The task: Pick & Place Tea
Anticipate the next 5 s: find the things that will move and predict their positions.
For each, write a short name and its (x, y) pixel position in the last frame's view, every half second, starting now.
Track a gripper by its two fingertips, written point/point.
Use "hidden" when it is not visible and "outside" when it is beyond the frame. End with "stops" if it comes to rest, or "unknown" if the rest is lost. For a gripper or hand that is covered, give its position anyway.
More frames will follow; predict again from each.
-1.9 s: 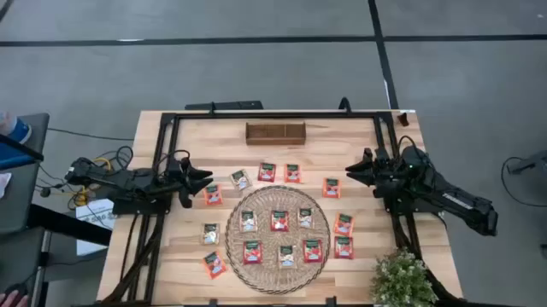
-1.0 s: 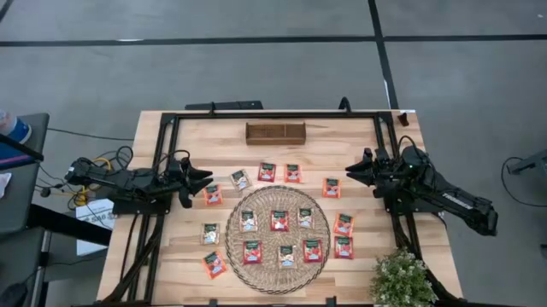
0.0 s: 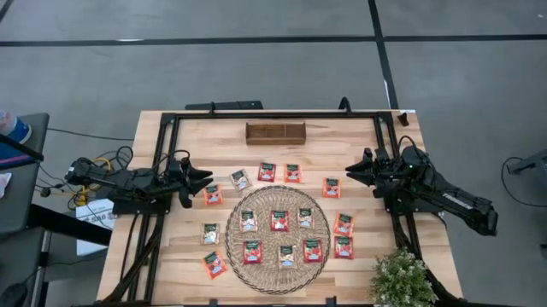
robot's right gripper: (346, 174)/(345, 170) (347, 174)/(345, 170) (348, 170)/(347, 167) (336, 178)/(336, 175) (336, 176)/(338, 172) (337, 179)/(342, 172) (331, 182)/(334, 174) (334, 187)/(336, 180) (333, 184)/(334, 181) (335, 184)/(335, 184) (329, 170)/(329, 170)

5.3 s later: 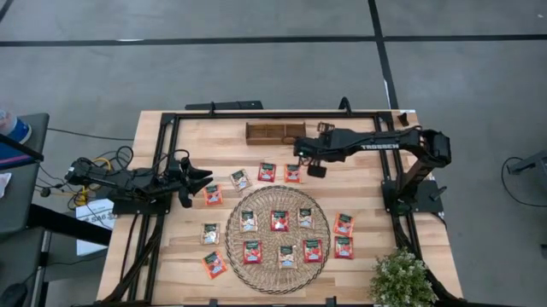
robot's right gripper: (315, 148)/(315, 148) (308, 114)/(308, 114) (300, 107)/(300, 107) (297, 117)/(297, 117) (298, 118)/(298, 118) (297, 119)/(297, 119) (297, 119)/(297, 119) (296, 121)/(297, 118) (299, 117)/(299, 114) (302, 128)/(302, 124) (296, 158)/(296, 155)

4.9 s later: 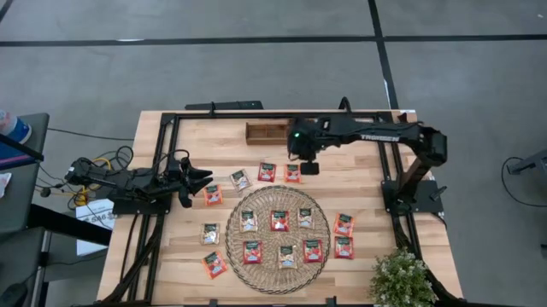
orange tea bag: (292, 173) (292, 173) (292, 173) (292, 173) (292, 173) (293, 173) (294, 172) hidden (292, 145) hidden hidden
robot's right gripper: (297, 155)/(297, 151) (295, 166)/(294, 159) (293, 169)/(292, 160) (293, 171)/(292, 162) (292, 170)/(291, 161) (293, 171)/(293, 163) (294, 169)/(294, 166) (295, 167)/(295, 167) (293, 150)/(293, 150) (297, 123)/(297, 123) (295, 115)/(295, 115)

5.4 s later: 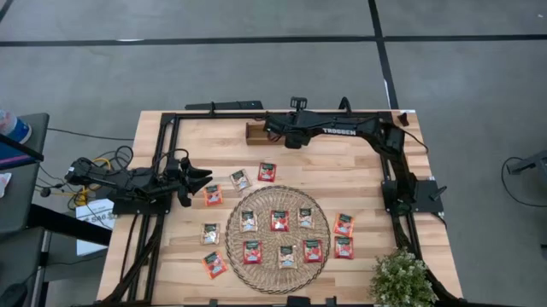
robot's right gripper: (296, 117)/(296, 117) (296, 117)/(296, 117) (297, 114)/(297, 114) (296, 116)/(296, 116) (296, 117)/(296, 116) (295, 118)/(296, 115) (313, 121)/(314, 117) (345, 153)/(346, 150) (354, 174)/(354, 170) (349, 192)/(349, 188) (346, 193)/(347, 190)

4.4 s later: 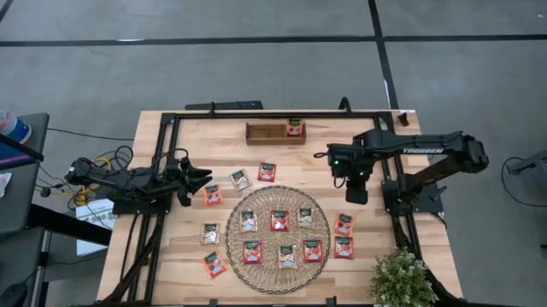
robot's right gripper: (351, 191)/(351, 187) (346, 193)/(347, 189) (343, 200)/(344, 194) (347, 212)/(349, 201) (347, 219)/(349, 209) (344, 220)/(346, 210) (344, 218)/(347, 210) (346, 214)/(347, 212) (346, 210)/(346, 210) (338, 183)/(338, 183) (330, 143)/(330, 143)

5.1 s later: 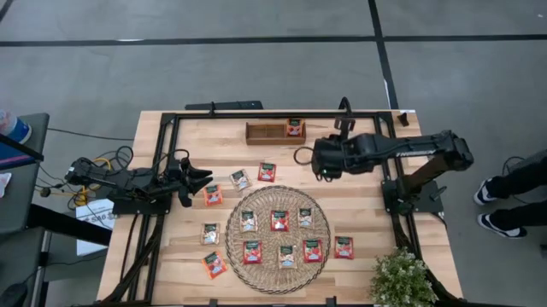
robot's right gripper: (328, 138)/(328, 138) (307, 114)/(307, 114) (292, 112)/(292, 112) (291, 118)/(291, 118) (295, 119)/(295, 119) (294, 120)/(294, 120) (294, 121)/(294, 121) (293, 123)/(293, 122) (296, 121)/(295, 116) (314, 128)/(314, 121) (333, 144)/(335, 137)

